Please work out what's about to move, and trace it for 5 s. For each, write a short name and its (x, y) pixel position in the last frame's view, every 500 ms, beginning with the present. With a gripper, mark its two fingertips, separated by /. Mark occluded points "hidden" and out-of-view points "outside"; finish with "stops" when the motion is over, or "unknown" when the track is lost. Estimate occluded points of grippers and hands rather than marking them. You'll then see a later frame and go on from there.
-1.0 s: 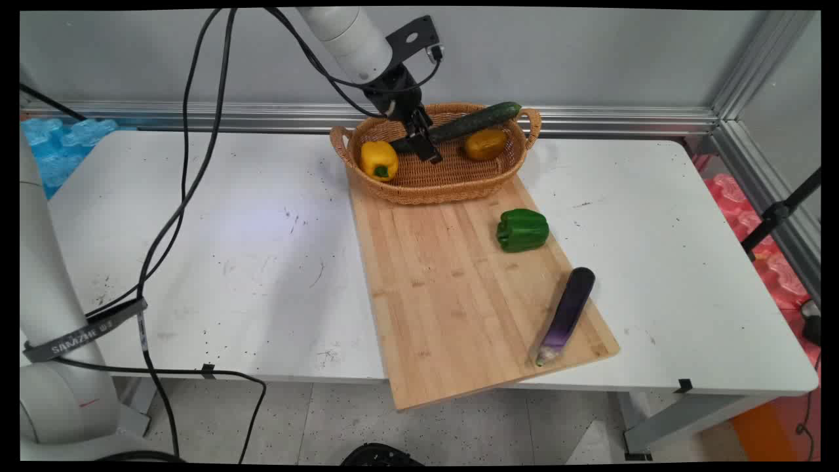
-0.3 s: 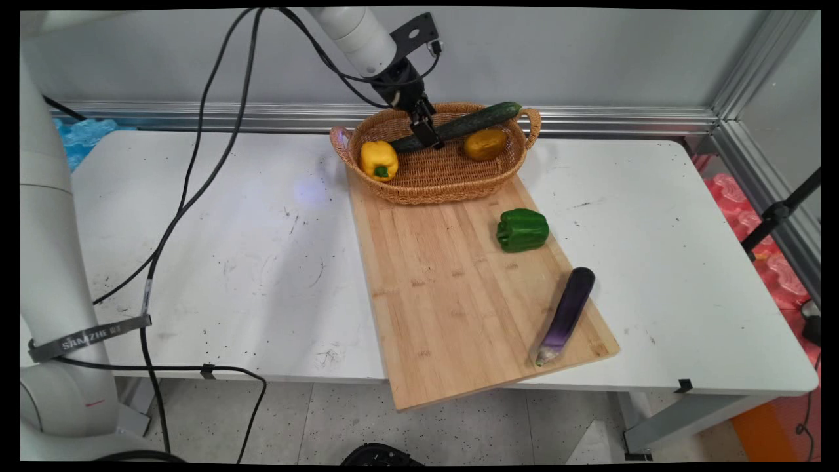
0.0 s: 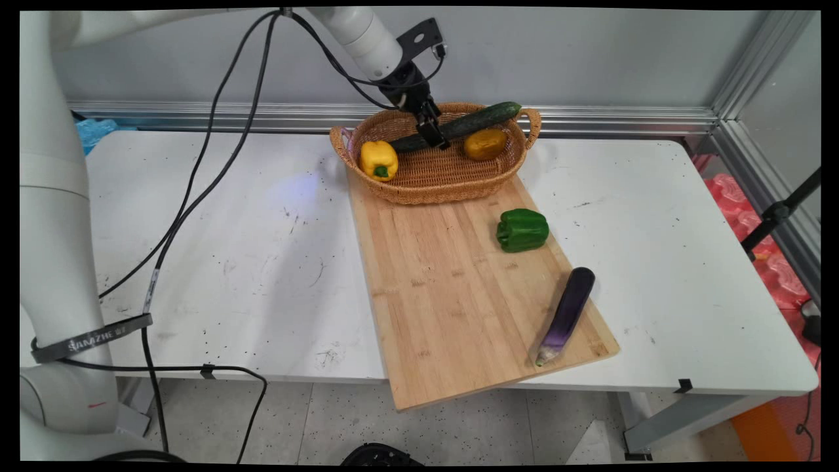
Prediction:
long green cucumber: (458, 127) (458, 127) (458, 127) (456, 125) (461, 119) (466, 113) (478, 110) (510, 114) (549, 130) (548, 157) (526, 186)
black robot gripper: (443, 148)/(429, 132) (446, 147)/(431, 132) (447, 148)/(433, 131) (446, 142)/(438, 130) (463, 135)/(453, 121) (482, 127)/(470, 112) (506, 122)/(492, 104) (546, 122)/(530, 102) (595, 140)/(576, 116) (598, 171)/(580, 143) (575, 203)/(559, 173)

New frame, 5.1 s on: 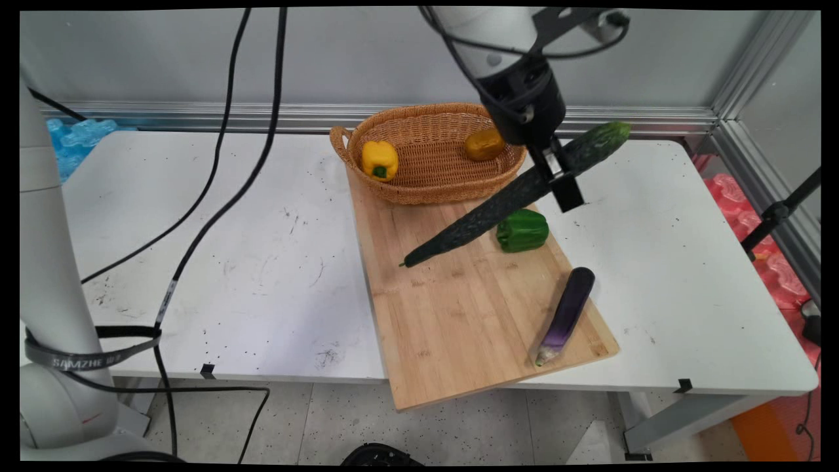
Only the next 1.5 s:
long green cucumber: (523, 190) (510, 215) (498, 236) (485, 248)
black robot gripper: (572, 207)/(556, 177) (555, 234)/(541, 203) (541, 254)/(530, 226) (530, 269)/(519, 240)

